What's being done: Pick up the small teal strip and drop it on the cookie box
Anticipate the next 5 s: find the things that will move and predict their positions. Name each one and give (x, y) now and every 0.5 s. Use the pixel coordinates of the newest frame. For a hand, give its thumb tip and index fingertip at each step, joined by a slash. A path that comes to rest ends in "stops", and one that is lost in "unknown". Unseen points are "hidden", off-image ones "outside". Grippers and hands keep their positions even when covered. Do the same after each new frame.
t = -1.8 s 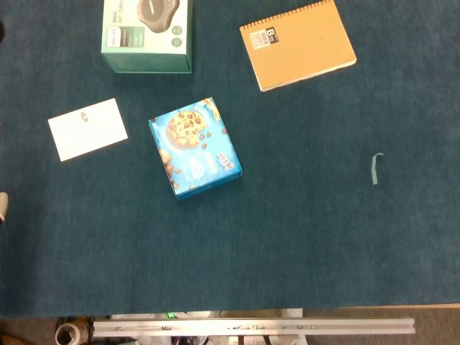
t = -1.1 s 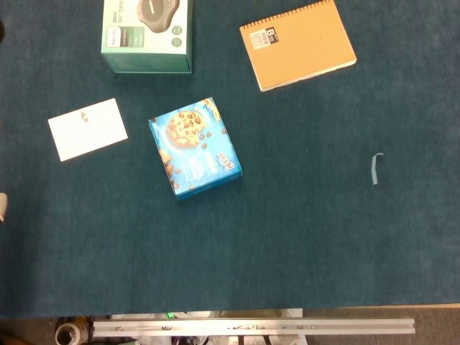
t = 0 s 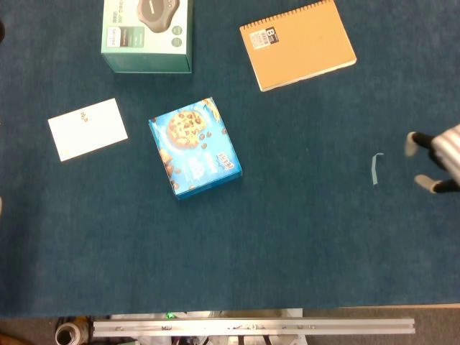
small teal strip: (375, 167) (375, 167) (375, 167) (375, 167) (375, 167) (375, 167) (375, 167) (376, 169) (377, 169) (370, 166) (331, 158)
right robot hand: (417, 178)/(409, 154) (388, 177)/(377, 165) (390, 175)/(380, 164) (391, 174)/(381, 163) (386, 173)/(376, 163) (382, 172)/(371, 162) (381, 172)/(372, 163) (379, 172)/(373, 165) (377, 170)/(374, 167) (369, 167)/(367, 163) (329, 158)/(327, 154)

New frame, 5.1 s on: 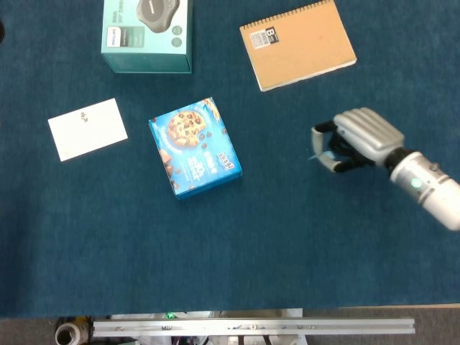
small teal strip: (322, 156) (264, 160) (231, 154) (206, 143) (203, 140) (198, 137) (194, 135) stops
left robot hand: outside (0, 210)/(0, 147) (1, 212)/(0, 149) (0, 214)/(0, 151) outside (0, 210)/(0, 148) (20, 197)/(20, 137) (63, 182)/(82, 133) (117, 167)/(149, 137) (151, 160)/(182, 134) (171, 161)/(202, 139)
right robot hand: (319, 156)/(318, 152) (267, 156)/(264, 152) (231, 150)/(230, 145) (205, 140)/(206, 134) (207, 138)/(199, 128) (208, 140)/(200, 105) (238, 111)/(236, 63) (310, 101)/(305, 56) (373, 97)/(371, 48) (397, 105)/(392, 59) (415, 119)/(410, 74)

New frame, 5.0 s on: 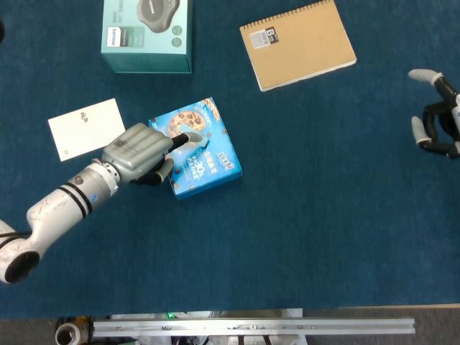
small teal strip: (193, 135) (193, 135) (199, 135) (204, 139) (205, 139) (205, 139) (206, 144) stops
left robot hand: (171, 161)/(202, 139) (175, 161)/(205, 140) (177, 166)/(205, 146) (176, 168)/(204, 150) (175, 168)/(203, 149) (180, 170)/(209, 152) (178, 173)/(207, 155) (182, 172)/(211, 153) (181, 175)/(211, 156) (180, 174)/(208, 155) (179, 173)/(207, 155)
right robot hand: (415, 119)/(410, 74) (426, 116)/(423, 70) (431, 115)/(428, 70) (437, 115)/(434, 70) (439, 114)/(437, 69) (443, 114)/(441, 68) (446, 113)/(445, 68) (446, 113)/(445, 68) (449, 112)/(448, 67) stops

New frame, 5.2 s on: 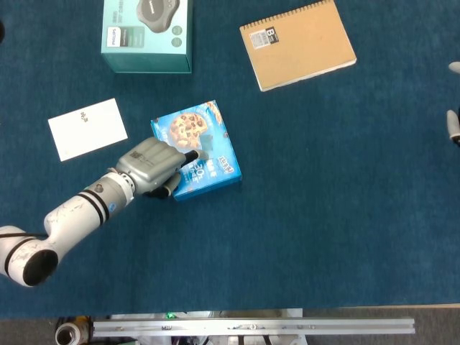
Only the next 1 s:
left robot hand: (178, 175)/(207, 157) (165, 162)/(194, 136) (96, 152)/(107, 97)

